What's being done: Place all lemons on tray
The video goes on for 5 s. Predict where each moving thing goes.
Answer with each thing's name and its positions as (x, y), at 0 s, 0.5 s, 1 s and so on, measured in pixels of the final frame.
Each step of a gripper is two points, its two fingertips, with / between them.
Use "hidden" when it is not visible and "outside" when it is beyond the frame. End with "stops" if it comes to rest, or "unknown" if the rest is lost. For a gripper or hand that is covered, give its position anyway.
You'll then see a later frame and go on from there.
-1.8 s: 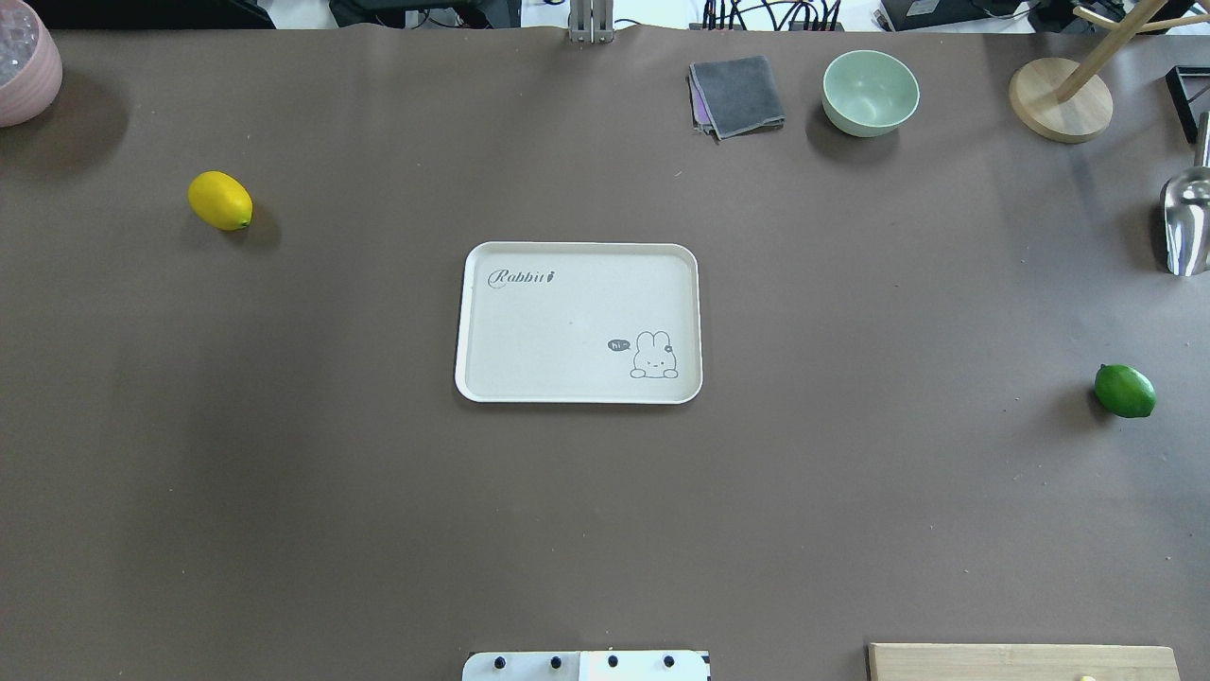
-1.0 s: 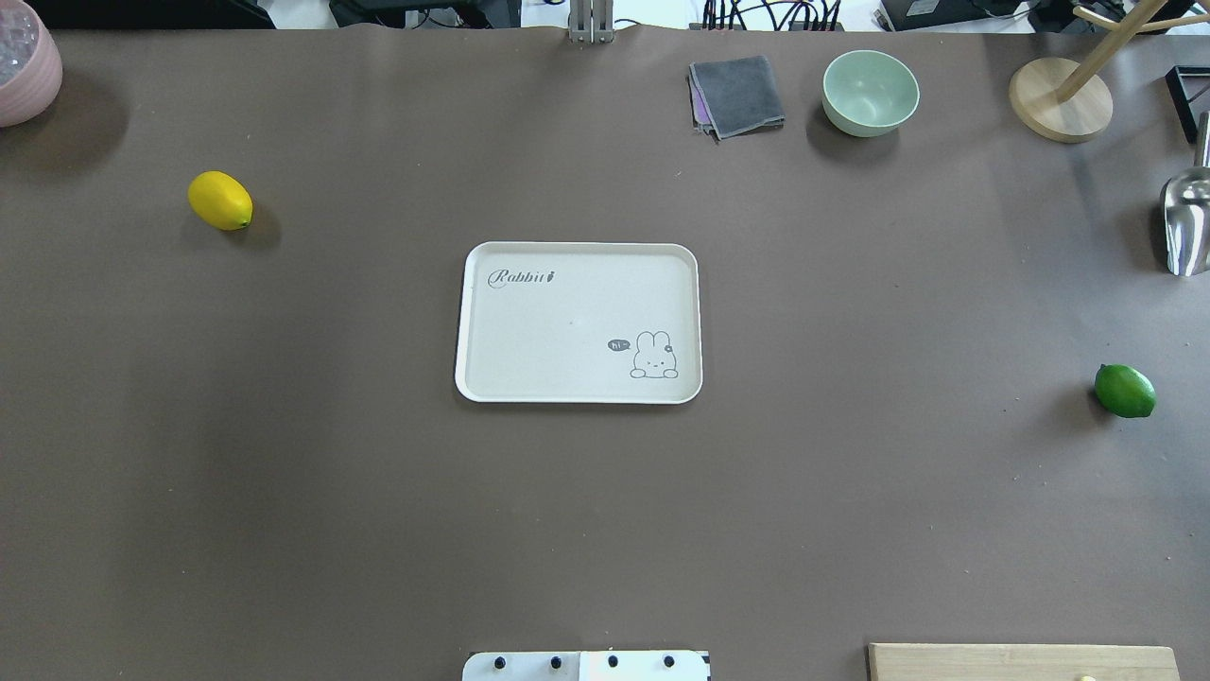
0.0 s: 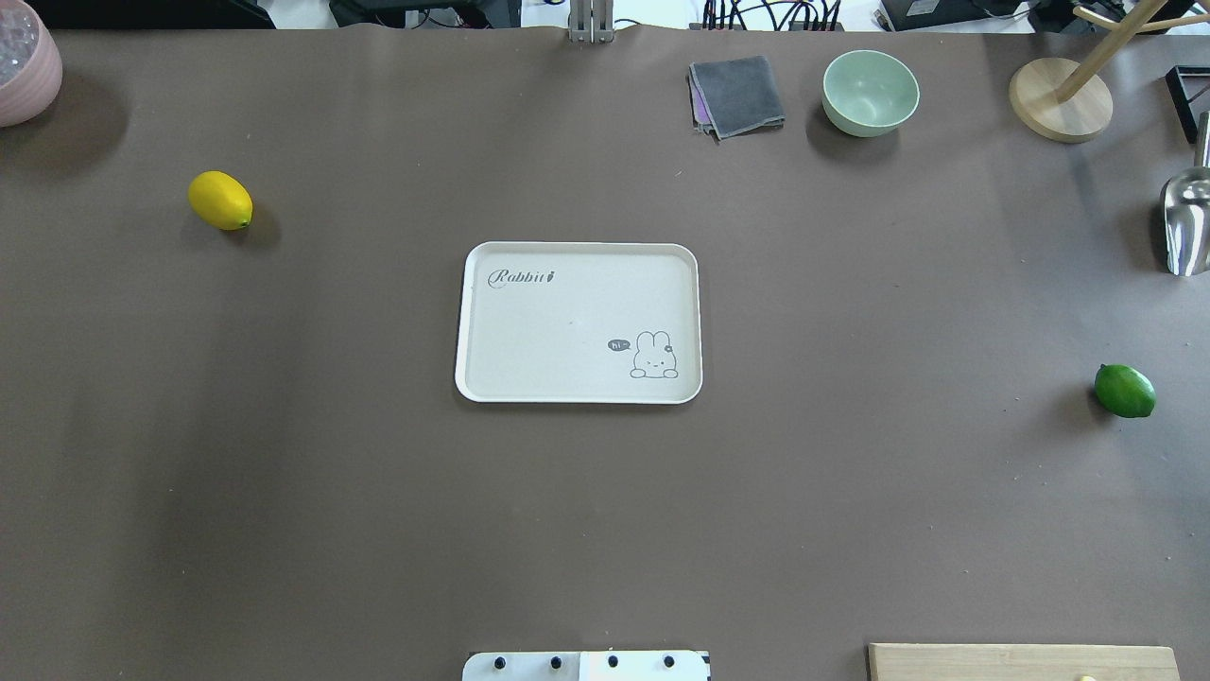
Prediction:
yellow lemon: (219, 200) (219, 200) (219, 200) (219, 200) (219, 200) (219, 200) (219, 200) (219, 200) (220, 201) (225, 201) (277, 202)
robot's left gripper: outside outside/(10, 171) (100, 176)/(164, 169) (146, 182)/(212, 164) (144, 209)/(208, 182) (160, 211)/(221, 180) (169, 206)/(229, 176) (181, 218)/(242, 191) (193, 223)/(253, 197) (213, 221)/(258, 203) (262, 209)/(305, 187)
robot's right gripper: outside (1162, 273)/outside (1110, 265)/(1174, 259) (1096, 262)/(1159, 256) stops

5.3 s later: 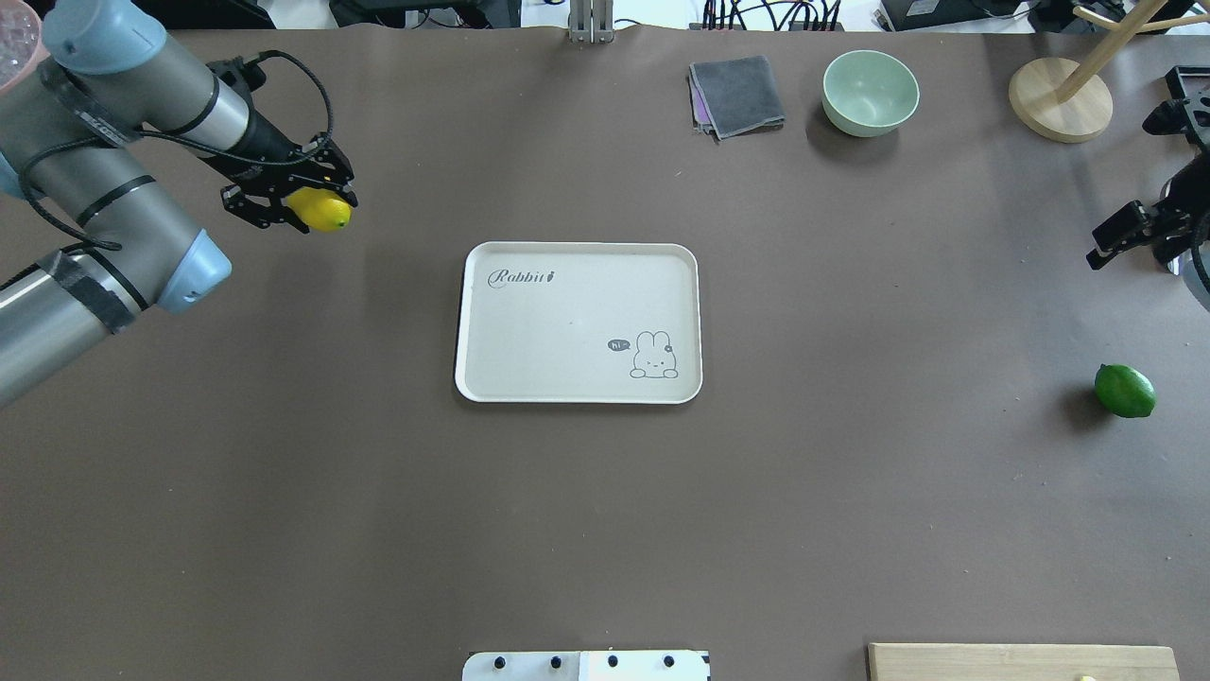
yellow lemon: (318, 206) (439, 257) (519, 288) (612, 310) (664, 315) stops
green lemon: (1125, 392) (1125, 392) (1125, 392) (1125, 392) (1125, 392) (1125, 392) (1125, 392) (1125, 392) (1125, 392) (1118, 391) (1085, 377)
robot's left gripper: (314, 229)/(357, 206) (431, 277)/(477, 256) (501, 306)/(548, 285) (499, 304)/(560, 275) (410, 230)/(470, 198) (270, 198)/(331, 179) (207, 214)/(268, 209) (201, 221)/(262, 216) stops
robot's right gripper: (1093, 264)/(1155, 258) (1090, 264)/(1153, 258) (1086, 264)/(1149, 259) (1084, 264)/(1147, 259) (1082, 264)/(1145, 260) (1081, 265)/(1144, 259) (1103, 342)/(1166, 324) (1129, 404)/(1189, 376) (1113, 425)/(1171, 394) (1092, 412)/(1140, 384) (1078, 396)/(1111, 378)

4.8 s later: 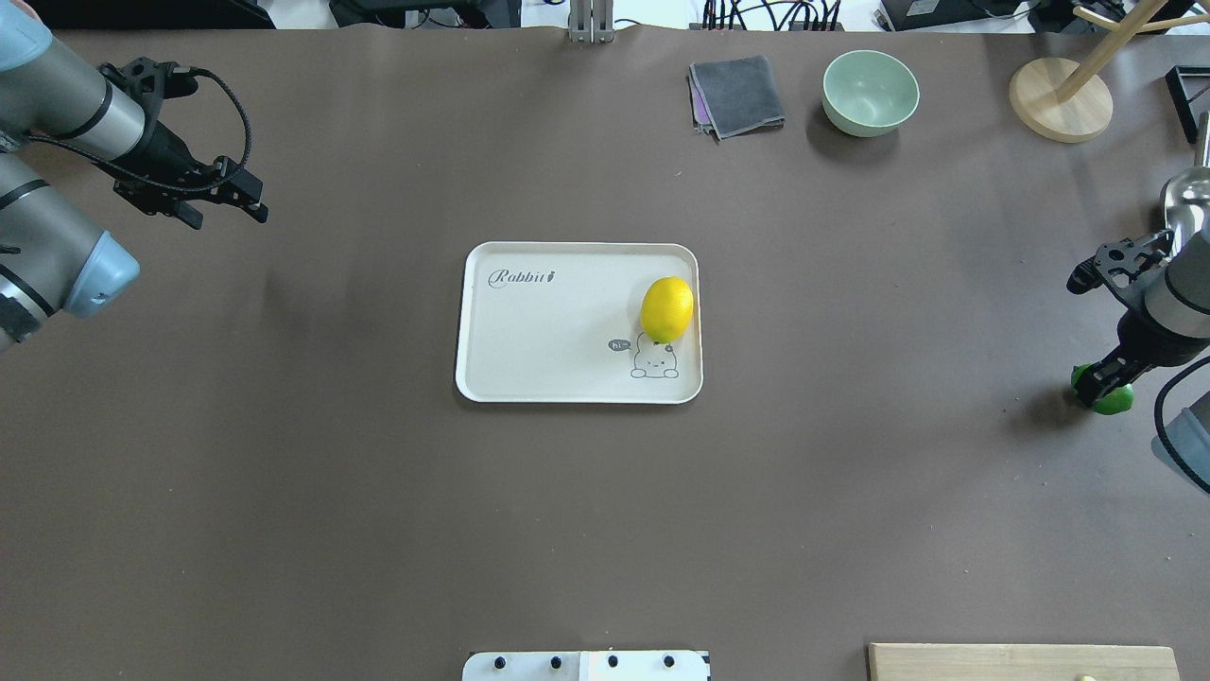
green lemon: (1104, 388) (1043, 354) (896, 322) (734, 289) (601, 287) (567, 312) stops
robot's left gripper: (202, 223)/(263, 218) (202, 223)/(263, 219) (202, 224)/(263, 219) (202, 224)/(263, 219) (203, 226)/(263, 220) (203, 227)/(263, 222) (202, 228)/(263, 223) (182, 224)/(243, 217) (108, 195)/(171, 188) outside/(50, 163) outside
robot's right gripper: (1085, 400)/(1118, 381) (1031, 369)/(1066, 353) (881, 322)/(921, 314) (712, 292)/(755, 294) (570, 282)/(612, 291) (529, 286)/(593, 301) (534, 265)/(606, 283) (632, 222)/(702, 238) (851, 223)/(918, 227) (1066, 217)/(1133, 215) outside

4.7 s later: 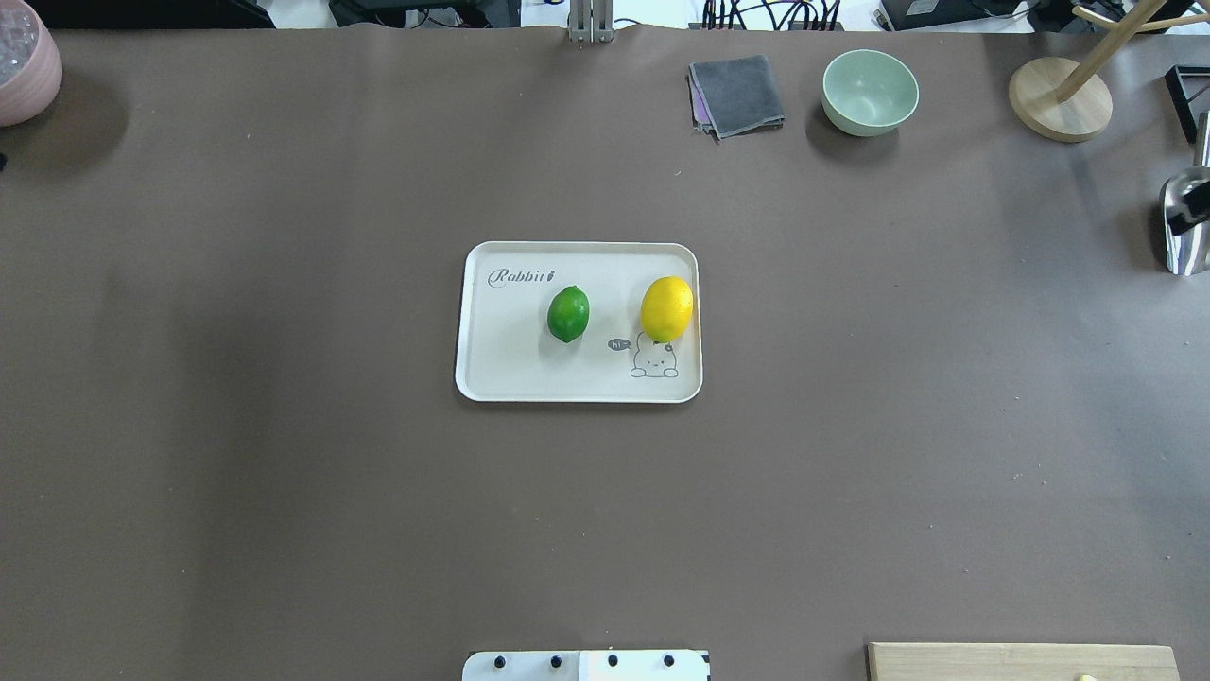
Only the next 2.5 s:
robot's right gripper: (1169, 231)/outside outside outside outside outside outside

